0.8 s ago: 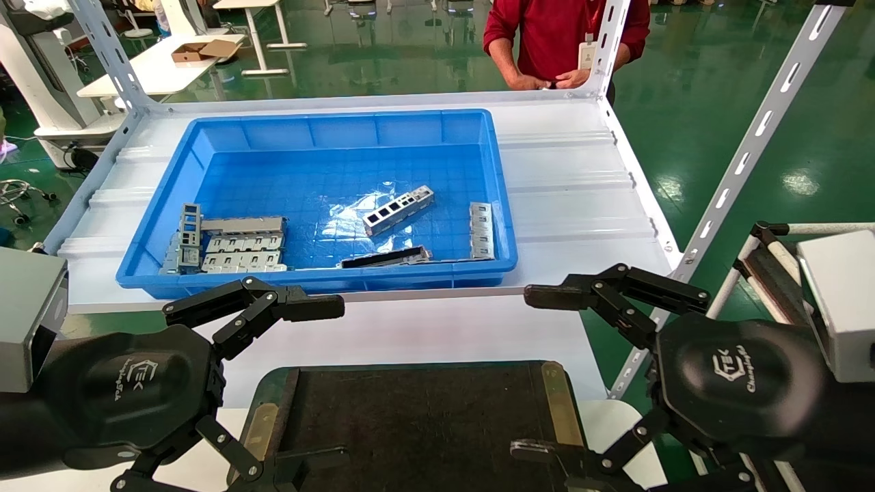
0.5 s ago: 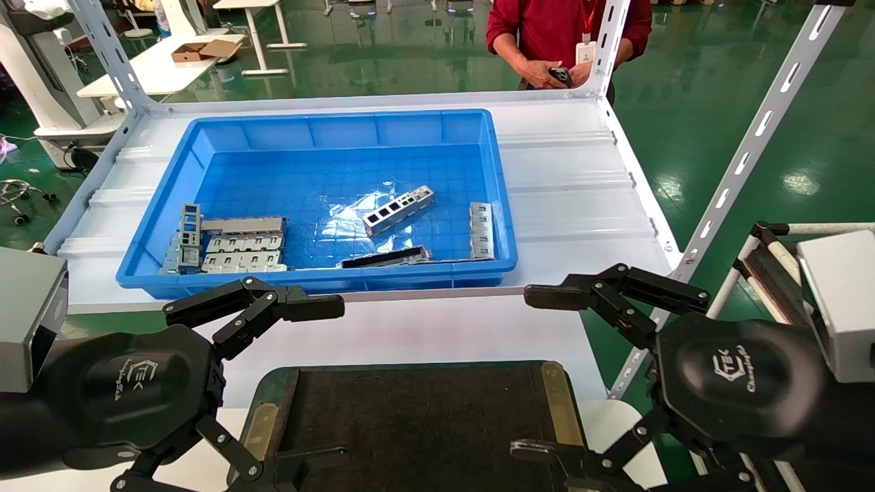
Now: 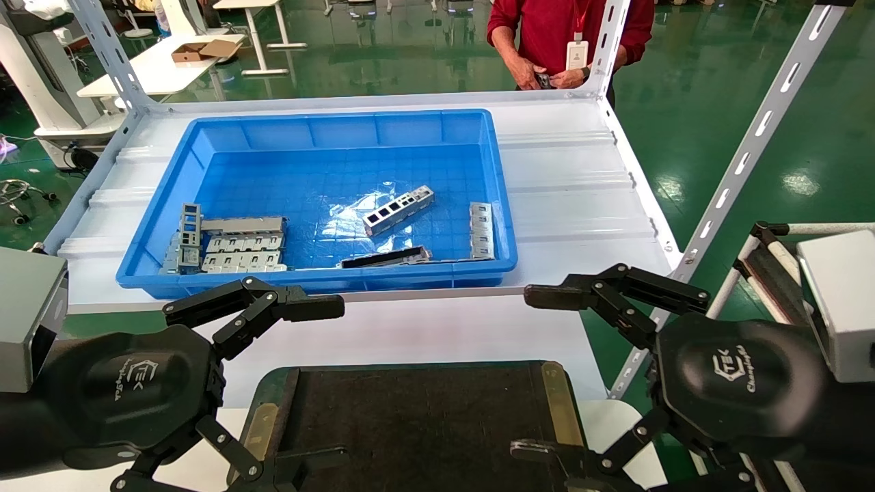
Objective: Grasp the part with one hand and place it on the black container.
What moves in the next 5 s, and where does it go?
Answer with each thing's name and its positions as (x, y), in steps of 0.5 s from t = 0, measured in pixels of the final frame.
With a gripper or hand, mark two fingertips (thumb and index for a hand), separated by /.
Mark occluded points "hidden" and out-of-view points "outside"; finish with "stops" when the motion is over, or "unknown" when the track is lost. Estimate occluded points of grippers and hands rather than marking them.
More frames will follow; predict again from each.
human hand on the left: (544, 70)/(537, 87) (543, 75)/(536, 89) (540, 74)/(532, 87) (534, 74)/(527, 87) (527, 74)/(521, 87) (510, 78)/(504, 90) outside outside outside outside outside
human hand on the right: (551, 77)/(552, 85) (548, 78)/(550, 86) (541, 75)/(535, 87) (536, 76)/(530, 87) (530, 76)/(525, 86) (526, 77)/(522, 86) outside outside outside outside outside
robot's left gripper: (325, 445)/(325, 323) (325, 446)/(325, 323) (332, 437)/(330, 319) (350, 385)/(339, 285) (390, 276)/(364, 209) (412, 203)/(378, 158) (414, 183)/(377, 150) (407, 201)/(370, 171) (407, 212)/(372, 185) (405, 215)/(378, 196) (401, 215)/(389, 207)
robot's right gripper: (525, 451)/(524, 294) (525, 451)/(524, 294) (525, 451)/(525, 294) (525, 451)/(525, 294) (525, 451)/(525, 294) (525, 451)/(525, 294) (525, 451)/(524, 294) (525, 451)/(524, 294) (521, 445)/(521, 297) (507, 420)/(509, 313) (496, 383)/(497, 341)

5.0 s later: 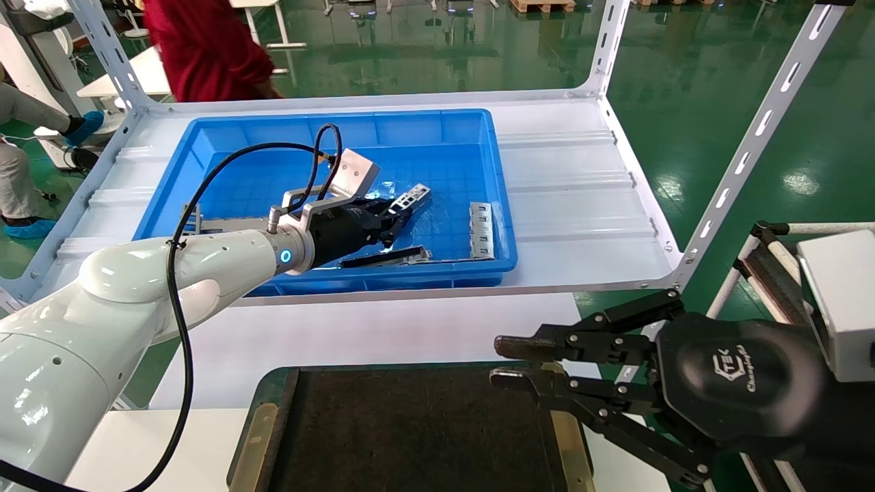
perforated metal bracket: (399, 209) (405, 161) (415, 134) (432, 242) (432, 375) (420, 402) (415, 390) (415, 390) (415, 395) (416, 405) (416, 410)
robot's left gripper: (401, 215)/(389, 207) (401, 175)/(392, 169) (412, 145)/(403, 138) (425, 238)/(418, 228) (423, 379)/(415, 371) (418, 407)/(410, 403) (416, 395)/(407, 395) (417, 395)/(408, 396) (415, 403)/(405, 404) (416, 406)/(404, 408) (426, 394)/(402, 397)
robot's right gripper: (496, 383)/(497, 341) (494, 366)/(495, 356) (494, 365)/(494, 357) (494, 365)/(494, 357) (494, 365)/(494, 357) (494, 365)/(494, 357) (494, 365)/(494, 357) (494, 365)/(494, 357) (494, 365)/(494, 357) (494, 371)/(495, 352) (499, 398)/(501, 329)

